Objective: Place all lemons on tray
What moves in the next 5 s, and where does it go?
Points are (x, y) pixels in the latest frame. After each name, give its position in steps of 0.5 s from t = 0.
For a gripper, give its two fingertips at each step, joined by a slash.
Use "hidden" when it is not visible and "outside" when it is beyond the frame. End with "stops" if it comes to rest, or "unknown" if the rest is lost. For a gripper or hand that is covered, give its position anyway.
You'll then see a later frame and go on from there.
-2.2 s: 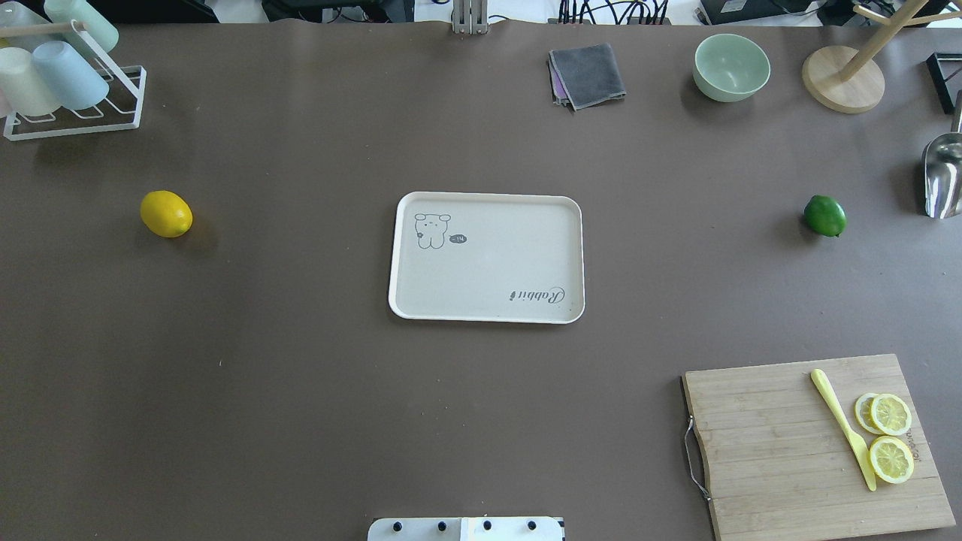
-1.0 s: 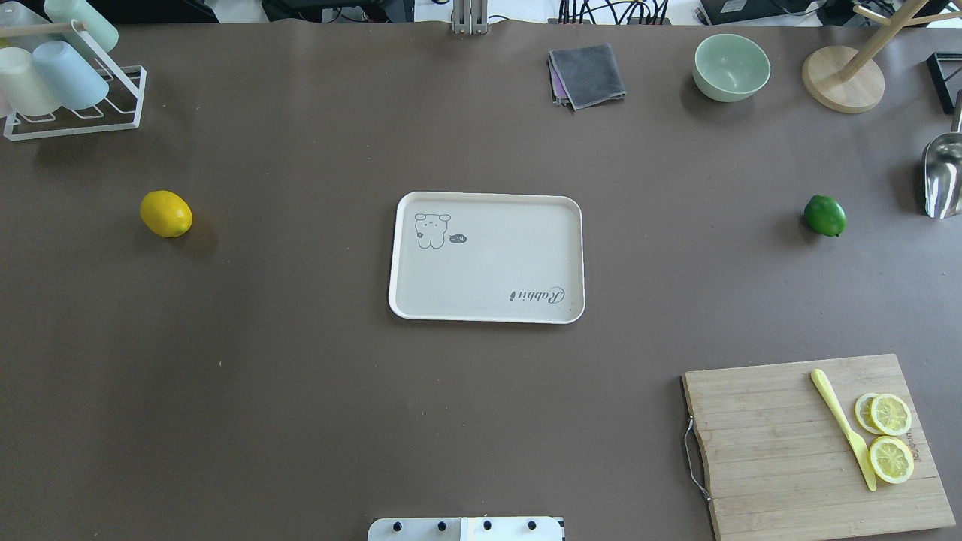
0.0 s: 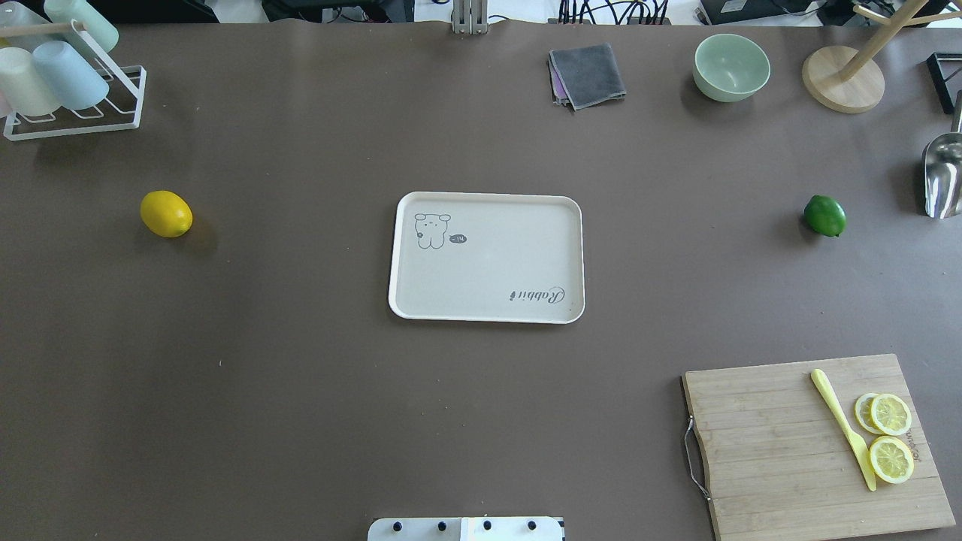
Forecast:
robot's left gripper: outside outside outside outside outside outside outside outside outside/(20, 134) outside/(40, 143) (12, 156)/(65, 156)
robot's right gripper: outside outside outside outside outside (931, 189)/outside (875, 190)/(919, 174) (836, 206)/(881, 192) (814, 214)/(859, 200) (798, 229)/(841, 214) (787, 226)/(814, 216)

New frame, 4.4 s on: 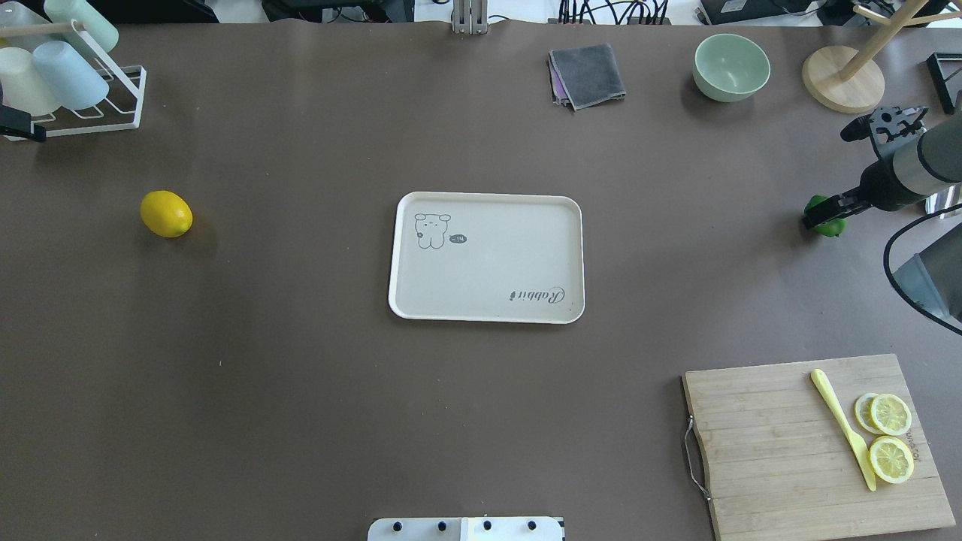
yellow lemon: (167, 213) (167, 213) (167, 213) (167, 213) (167, 213) (167, 213) (167, 213) (167, 213) (167, 213) (172, 213) (197, 212)
green lime: (824, 216) (819, 203) (814, 189) (805, 174) (790, 162) (781, 157) (778, 154) (780, 154) (777, 153) (740, 169) (679, 198)
robot's left gripper: outside/(36, 140) (5, 154)/(59, 153) (20, 156)/(73, 156) (54, 168)/(107, 170) (84, 176)/(136, 165) (108, 199)/(159, 181) (112, 223)/(163, 203) (129, 224)/(178, 203) (139, 231)/(188, 211) (149, 228)/(192, 211) (165, 219)/(201, 204)
robot's right gripper: (803, 225)/(846, 210) (789, 229)/(820, 217) (788, 207)/(815, 199) (780, 181)/(808, 175) (761, 165)/(790, 162) (753, 160)/(782, 157) (751, 158)/(781, 155) (753, 158)/(783, 155) (752, 156)/(783, 153) (713, 172)/(744, 170) (647, 202)/(680, 203)

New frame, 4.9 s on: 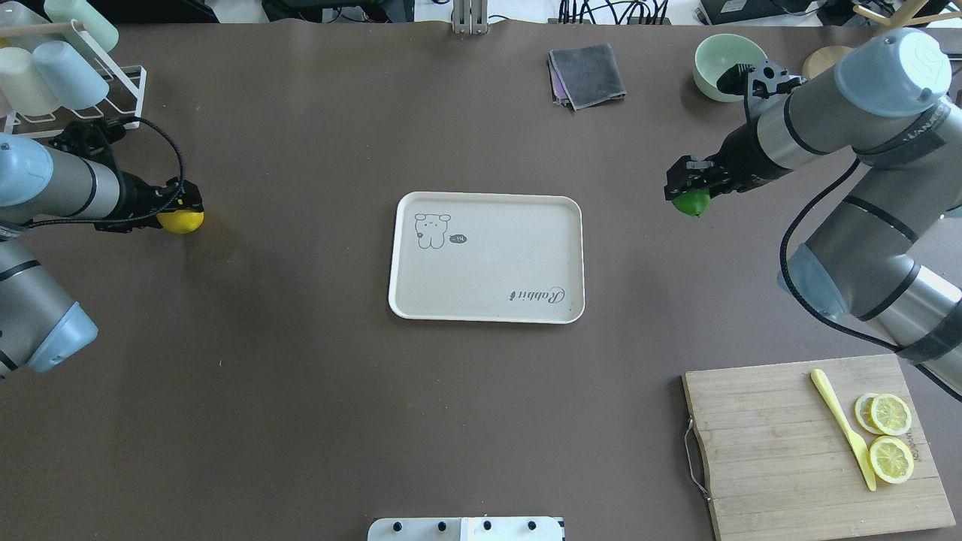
yellow lemon: (179, 212) (264, 215) (350, 217) (418, 227) (438, 251) (447, 260) stops
green lime: (690, 195) (638, 209) (586, 223) (546, 236) (536, 245) stops
robot's left gripper: (160, 225)/(196, 210) (210, 185)/(246, 168) (348, 212)/(384, 194) (399, 245)/(436, 227) (419, 270)/(456, 254) (425, 279)/(463, 264) (396, 243)/(449, 222) (297, 186)/(356, 177) (116, 126)/(180, 133) outside/(36, 144) outside
robot's right gripper: (662, 197)/(694, 197) (589, 225)/(622, 227) (548, 237)/(582, 239) (522, 236)/(555, 239) (508, 236)/(560, 239) (535, 166)/(592, 177) (619, 126)/(676, 139) (780, 149)/(836, 151) (884, 176)/(943, 178) outside outside

